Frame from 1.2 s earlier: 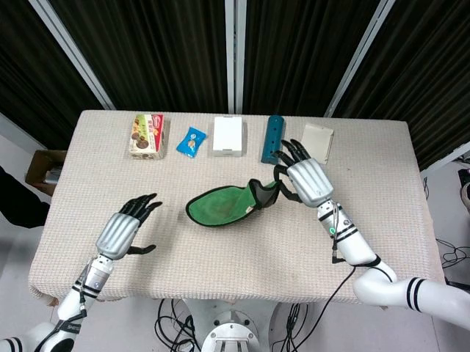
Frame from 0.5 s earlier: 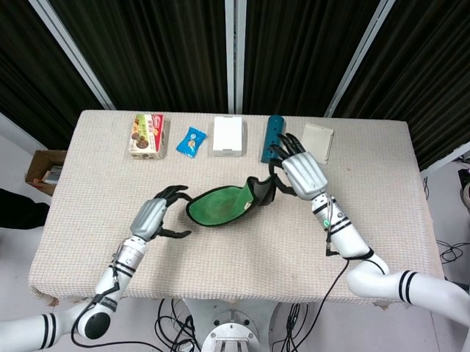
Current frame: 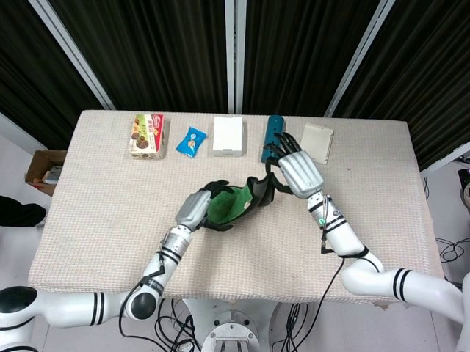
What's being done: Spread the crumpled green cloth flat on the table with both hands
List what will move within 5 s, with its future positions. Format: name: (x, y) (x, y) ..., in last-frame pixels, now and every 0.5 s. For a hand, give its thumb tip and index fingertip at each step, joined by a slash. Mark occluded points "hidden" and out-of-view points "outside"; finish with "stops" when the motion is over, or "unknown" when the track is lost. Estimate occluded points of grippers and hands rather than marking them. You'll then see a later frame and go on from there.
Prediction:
green cloth with grey back: (229, 203) (229, 203) (230, 201) (231, 191) (224, 159) (216, 164) (214, 186) (214, 198) (214, 204) (217, 210) (217, 210)
left robot hand: (232, 227)/(234, 191) (243, 220)/(246, 193) (239, 211)/(244, 193) (219, 199)/(224, 185) (181, 161)/(184, 151) (164, 168)/(166, 160) (164, 203)/(166, 194) (166, 233)/(169, 224) (165, 238)/(171, 229) (169, 247)/(174, 221) (155, 244)/(154, 204)
right robot hand: (272, 176)/(269, 172) (272, 175)/(269, 171) (274, 175)/(271, 170) (280, 168)/(277, 162) (279, 147)/(276, 139) (270, 168)/(267, 161) (264, 203)/(261, 196) (261, 230)/(258, 221) (263, 243)/(256, 232) (268, 254)/(254, 233) (285, 244)/(270, 221)

